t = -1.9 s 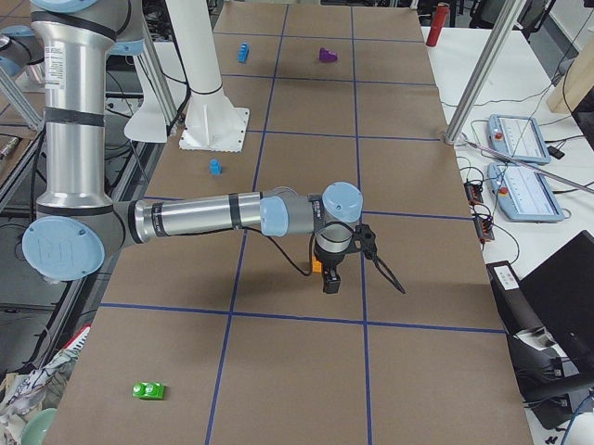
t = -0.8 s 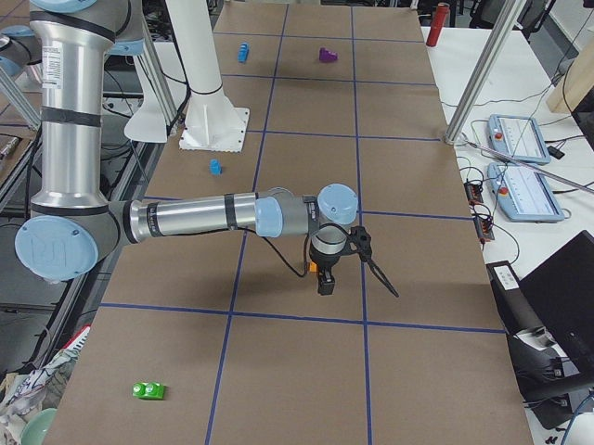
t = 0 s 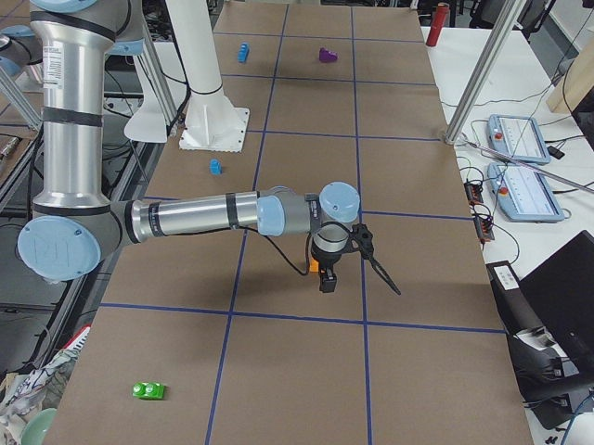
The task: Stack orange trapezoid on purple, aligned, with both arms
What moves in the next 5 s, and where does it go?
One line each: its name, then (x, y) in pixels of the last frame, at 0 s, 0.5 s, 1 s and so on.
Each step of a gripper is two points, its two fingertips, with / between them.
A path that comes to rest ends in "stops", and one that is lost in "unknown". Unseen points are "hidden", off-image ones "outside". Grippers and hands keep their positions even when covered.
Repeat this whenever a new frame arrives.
purple trapezoid block: (328, 56) (328, 56) (328, 56) (328, 56) (328, 56) (328, 56) (328, 56) (328, 56) (326, 64) (324, 81) (321, 97)
robot's left gripper: outside/(322, 2) outside/(321, 3) (324, 1)/(321, 8) (324, 12)/(321, 19) (321, 25)/(320, 33) (321, 39)/(321, 49) (322, 47)/(322, 57) (319, 52)/(319, 62) (320, 56)/(320, 60) (322, 65)/(322, 69) (309, 97)/(309, 102)

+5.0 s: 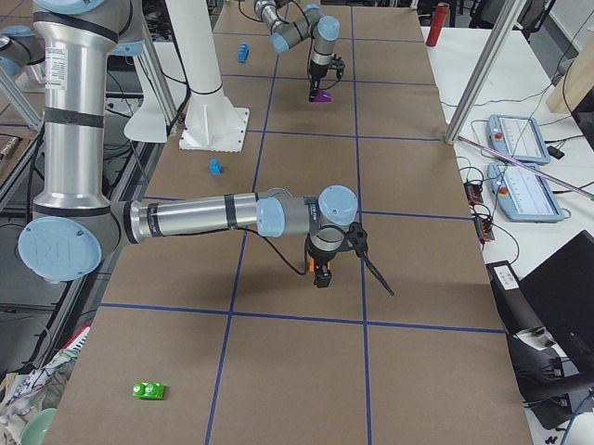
orange trapezoid block: (319, 265) (319, 265) (319, 265) (319, 265) (319, 265) (319, 265) (319, 265) (319, 265) (322, 250) (331, 197) (328, 160)
purple trapezoid block: (321, 95) (320, 113) (319, 130) (319, 130) (319, 130) (318, 131) (318, 131) (318, 131) (318, 131) hidden hidden
robot's left gripper: (310, 95)/(309, 100) (308, 124)/(307, 129) (308, 129)/(307, 134) (307, 129)/(307, 135) (315, 119)/(314, 132) (318, 112)/(318, 126) (318, 111)/(318, 125) (317, 111)/(317, 125) (317, 112)/(317, 126) (316, 104)/(316, 117) (317, 82)/(314, 93)
robot's right gripper: (312, 254)/(318, 283) (310, 252)/(316, 280) (309, 252)/(315, 280) (308, 251)/(314, 279) (309, 245)/(313, 272) (315, 242)/(317, 266) (315, 247)/(316, 271) (313, 254)/(315, 276) (315, 256)/(315, 265) (328, 201)/(328, 209) (317, 146)/(316, 152)

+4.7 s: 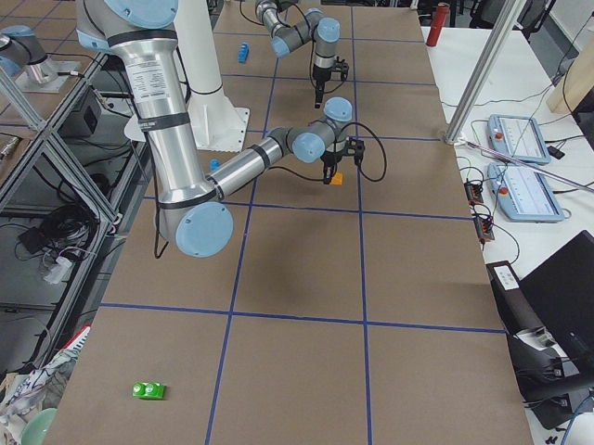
orange trapezoid block: (334, 177) (324, 150) (315, 123) (315, 116) (316, 118) stops
robot's left gripper: (316, 97)/(315, 109) (317, 75)/(313, 86) (317, 71)/(313, 82) stops
robot's right gripper: (327, 177)/(326, 184) (312, 133)/(311, 140) (306, 119)/(304, 125) (310, 115)/(309, 120) (311, 119)/(310, 124) (310, 121)/(310, 126) (310, 123)/(310, 128) (309, 124)/(309, 129) (309, 124)/(308, 130) (309, 121)/(309, 130) (316, 107)/(315, 122)

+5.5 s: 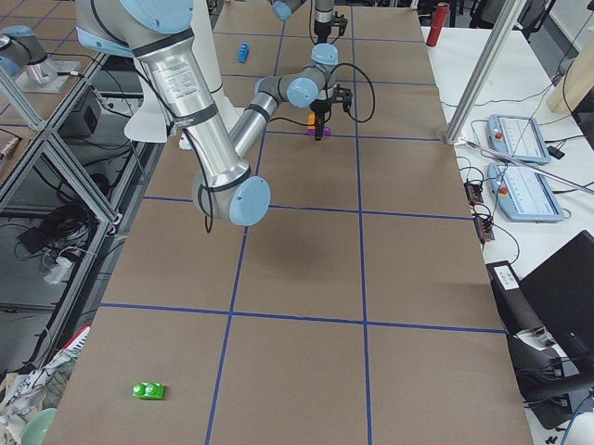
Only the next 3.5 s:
robot's left gripper: (321, 52)/(317, 62) (331, 21)/(325, 29) (335, 2)/(329, 9) outside/(329, 2) stops
robot's right gripper: (319, 126)/(318, 143) (327, 174)/(331, 194) (319, 231)/(324, 257) (306, 261)/(310, 292) stops

